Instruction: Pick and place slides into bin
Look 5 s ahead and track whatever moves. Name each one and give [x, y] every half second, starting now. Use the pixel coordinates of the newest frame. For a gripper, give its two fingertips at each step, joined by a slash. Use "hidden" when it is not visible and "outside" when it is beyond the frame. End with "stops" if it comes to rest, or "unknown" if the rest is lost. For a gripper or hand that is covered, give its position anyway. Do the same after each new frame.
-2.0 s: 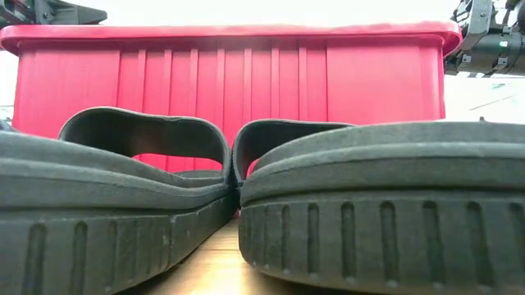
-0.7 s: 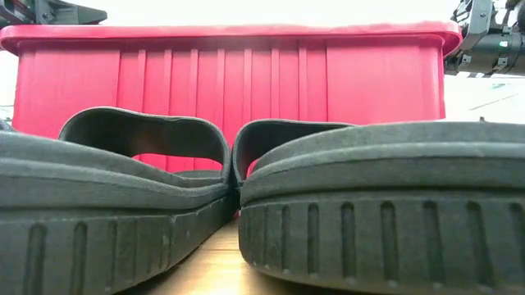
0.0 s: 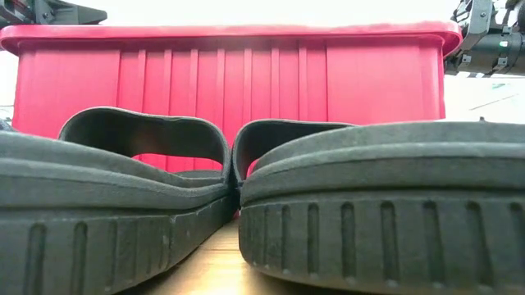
robot's left gripper: [120, 26]/[106, 14] [120, 26]/[106, 14] [120, 23]/[106, 10] [120, 23]/[105, 7] [123, 15]/outside outside outside stops
robot's right gripper: [390, 46]/[388, 53] [390, 46]/[388, 53] [390, 45]/[388, 53] [390, 45]/[388, 54] [394, 33]/[390, 43] outside/[389, 8] outside outside outside outside outside

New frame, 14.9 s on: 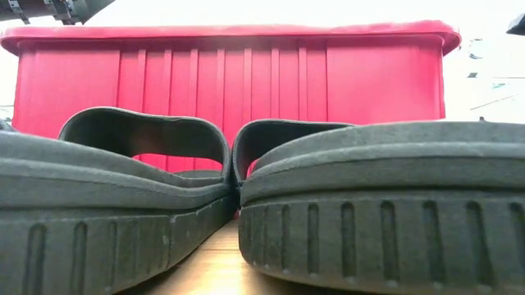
white slide sandal: hidden [513, 82] [476, 29] hidden hidden hidden [332, 7] [335, 20] hidden hidden hidden
robot's right gripper: outside outside outside outside outside outside outside [322, 4]/[322, 4] [321, 36]/[321, 36] [322, 70]/[322, 70] [324, 98]/[324, 98]

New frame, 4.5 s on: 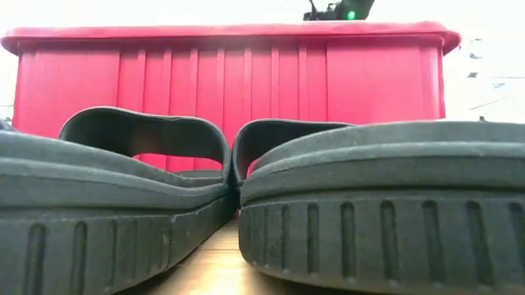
red plastic bin: [230, 120] [230, 121] [230, 121] [231, 122] [231, 122] [235, 123] [239, 123] stops
robot's left gripper: outside outside [161, 7]/outside [161, 6]/outside [161, 6]/outside [161, 6]/outside [162, 7]/outside [162, 7]/outside [162, 9]/[167, 1] [165, 5]/outside outside
robot's right gripper: [322, 70]/[322, 70] [324, 98]/[324, 98] [325, 120]/[325, 120] [325, 129]/[325, 129] [328, 144]/[328, 144] [326, 151]/[326, 149] [328, 143]/[328, 137] [332, 142]/[332, 136] [325, 110]/[326, 106] [314, 49]/[318, 47] [310, 13]/[312, 14]

